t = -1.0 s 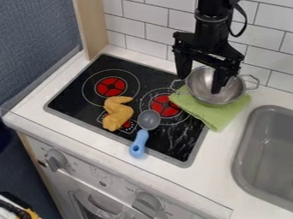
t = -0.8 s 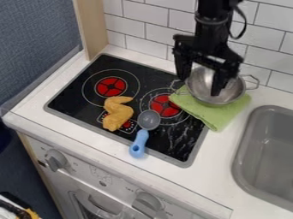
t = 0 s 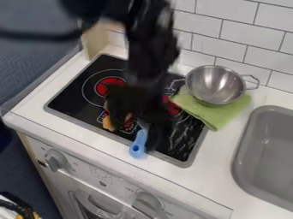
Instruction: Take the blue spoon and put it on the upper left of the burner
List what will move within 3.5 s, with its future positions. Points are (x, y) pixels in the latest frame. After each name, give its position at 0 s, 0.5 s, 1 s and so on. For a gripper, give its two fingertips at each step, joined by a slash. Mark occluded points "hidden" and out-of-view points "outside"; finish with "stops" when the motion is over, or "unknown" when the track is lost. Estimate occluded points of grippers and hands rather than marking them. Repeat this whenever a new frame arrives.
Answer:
blue-handled spoon: (144, 132) (143, 131) (143, 130) (144, 125) (127, 84) (108, 58) (109, 55) (113, 54)
black robot gripper: (115, 130)/(150, 150) (105, 147)/(139, 161) (106, 150)/(137, 162) (118, 147)/(138, 155) (109, 105)/(126, 108) (93, 79)/(109, 80) (91, 73)/(112, 75) (92, 69)/(119, 72)

